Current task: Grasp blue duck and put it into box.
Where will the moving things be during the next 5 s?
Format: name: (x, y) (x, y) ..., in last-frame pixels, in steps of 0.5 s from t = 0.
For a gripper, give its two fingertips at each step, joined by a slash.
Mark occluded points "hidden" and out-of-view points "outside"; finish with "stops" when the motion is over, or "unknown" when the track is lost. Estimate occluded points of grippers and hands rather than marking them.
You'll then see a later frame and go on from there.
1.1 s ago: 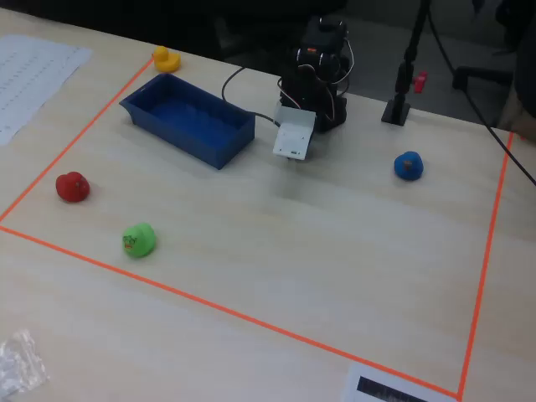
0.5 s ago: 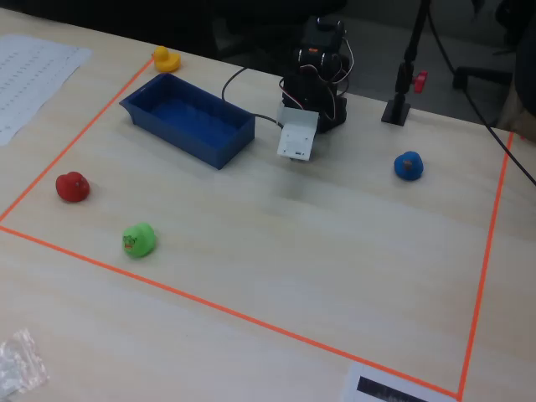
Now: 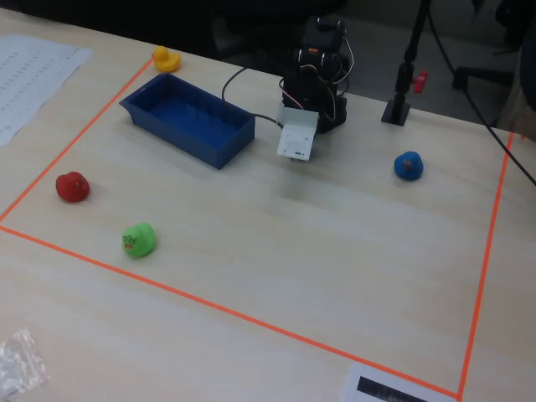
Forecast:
blue duck: (409, 166) (409, 166) (409, 166) (409, 166) (409, 166) hidden hidden (410, 166) hidden (283, 135) (176, 82)
gripper: (294, 161)/(294, 161) (295, 161)/(295, 161) (295, 161)/(295, 161) (316, 158)/(317, 158) (406, 127)/(446, 127) (402, 164)/(444, 170) (392, 157)/(430, 164) (389, 165)/(426, 175) (391, 169)/(409, 173) (360, 155)/(369, 157) (162, 82)/(164, 86)

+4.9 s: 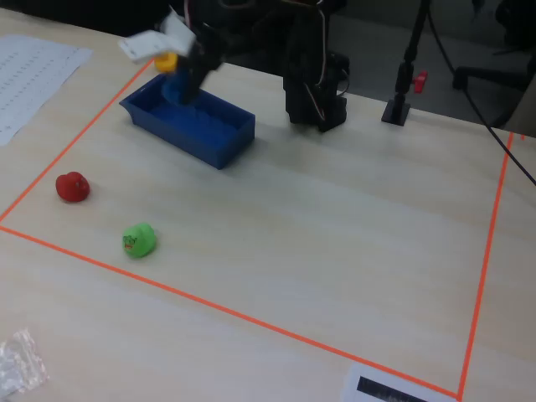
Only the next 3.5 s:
blue duck: (178, 89) (167, 56) (173, 88) (178, 109) (173, 112) stops
gripper: (180, 104)/(183, 108) (165, 62)/(165, 66) (175, 93)/(175, 97) (179, 106)/(179, 113) (162, 89)/(161, 102) (264, 131)/(264, 131) (287, 158)/(287, 158) (289, 159)/(289, 159)

